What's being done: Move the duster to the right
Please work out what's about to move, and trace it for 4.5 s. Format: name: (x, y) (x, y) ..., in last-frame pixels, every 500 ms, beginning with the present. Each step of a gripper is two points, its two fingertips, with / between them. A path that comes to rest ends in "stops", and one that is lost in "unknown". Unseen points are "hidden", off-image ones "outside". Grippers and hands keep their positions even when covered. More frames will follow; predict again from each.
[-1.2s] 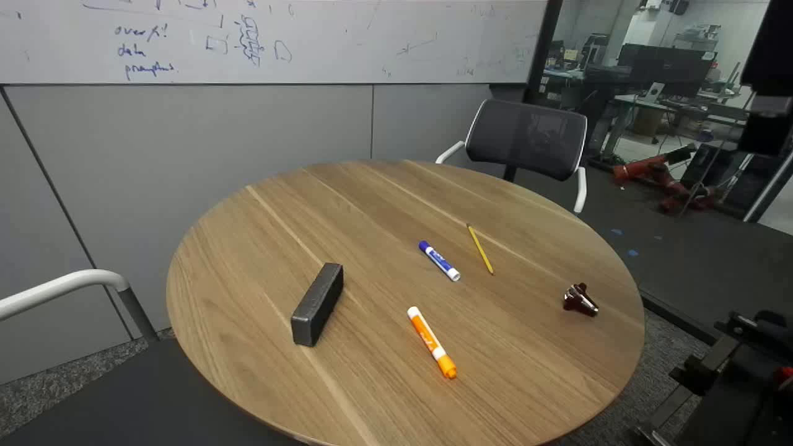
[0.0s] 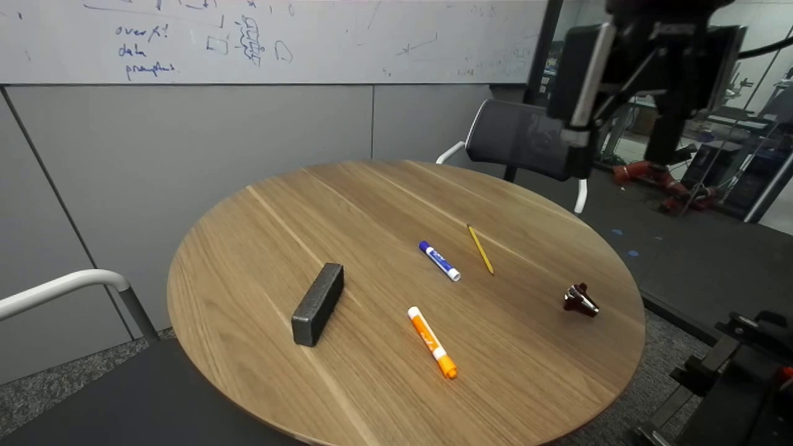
black rectangular duster: (317, 304) (317, 304) (317, 304) (317, 303) (317, 287) (317, 271) (329, 245) (418, 171) (517, 191) (537, 218)
gripper: (652, 161)/(576, 174) (480, 217)/(397, 217) (392, 252)/(326, 245) (369, 263)/(315, 253) (355, 289)/(308, 279) (341, 277)/(322, 274) (345, 224)/(330, 221) (442, 153)/(430, 150) (533, 182)/(522, 179) (557, 215)/(544, 212)

